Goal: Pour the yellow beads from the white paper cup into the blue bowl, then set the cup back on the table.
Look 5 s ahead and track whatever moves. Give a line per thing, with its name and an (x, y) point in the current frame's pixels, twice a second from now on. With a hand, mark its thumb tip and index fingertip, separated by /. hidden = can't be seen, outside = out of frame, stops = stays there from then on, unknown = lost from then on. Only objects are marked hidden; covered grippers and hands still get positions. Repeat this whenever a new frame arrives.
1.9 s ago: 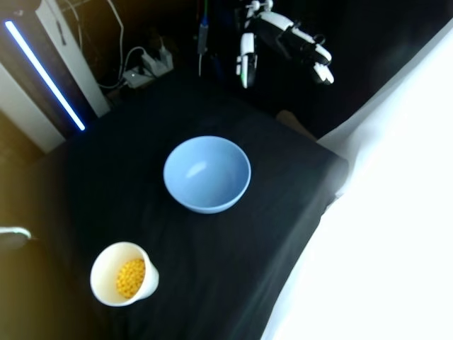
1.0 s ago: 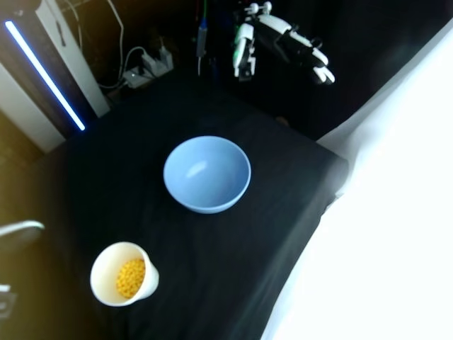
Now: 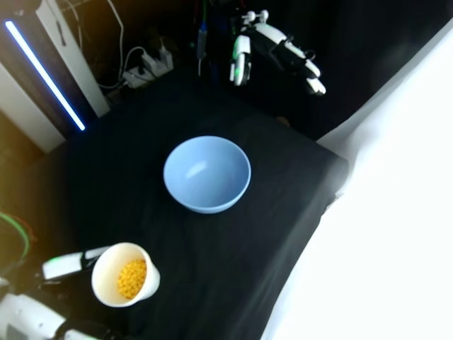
white paper cup: (126, 275) (126, 274) (127, 274) (125, 270) (124, 265) (127, 248) (136, 236) (147, 232) (160, 225) (175, 211) (184, 200)
yellow beads: (133, 279) (134, 279) (134, 278) (132, 276) (131, 272) (132, 259) (138, 251) (147, 251) (159, 244) (172, 230) (181, 217)
left robot hand: (120, 247)/(152, 339) (128, 230)/(163, 337) (135, 221)/(172, 329) (141, 228)/(169, 294) (143, 228)/(165, 271) (143, 211)/(177, 258) (149, 200)/(192, 248) (157, 199)/(203, 244) (168, 193)/(214, 235) (183, 183)/(226, 218) (190, 177)/(232, 208)
right robot hand: (239, 84)/(318, 76) (242, 90)/(316, 81) (244, 94)/(315, 86) (243, 99)/(312, 90) (245, 99)/(313, 90) (246, 98)/(315, 87) (246, 98)/(314, 85) (244, 99)/(312, 86) stops

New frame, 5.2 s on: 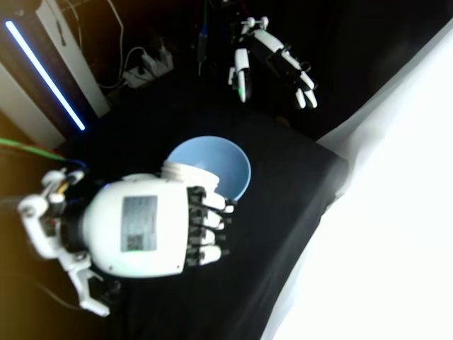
white paper cup: (186, 198) (185, 195) (183, 192) (180, 188) (174, 186) (145, 221) (110, 266) (95, 280) (116, 275) (127, 274) (127, 274)
yellow beads: (183, 212) (189, 200) (196, 187) (205, 185) (208, 187) stops
left robot hand: (192, 175)/(233, 205) (189, 170)/(231, 193) (186, 165)/(228, 181) (183, 160)/(227, 180) (178, 149)/(230, 195) (159, 178)/(207, 234) (137, 216)/(177, 278) (133, 228)/(154, 285) (147, 230)/(165, 276) (152, 232)/(177, 277) (152, 231)/(185, 286)

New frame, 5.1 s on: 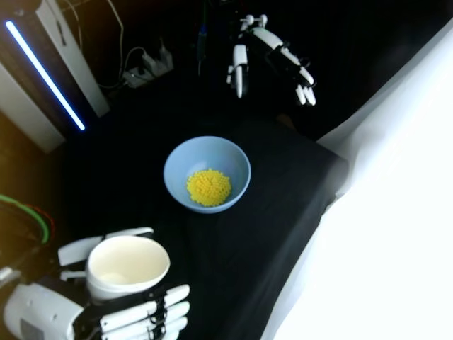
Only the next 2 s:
white paper cup: (127, 273) (112, 273) (118, 268) (125, 258) (129, 259)
left robot hand: (152, 231)/(187, 288) (132, 209)/(191, 299) (139, 214)/(192, 311) (128, 238)/(166, 339) (127, 226)/(172, 335)

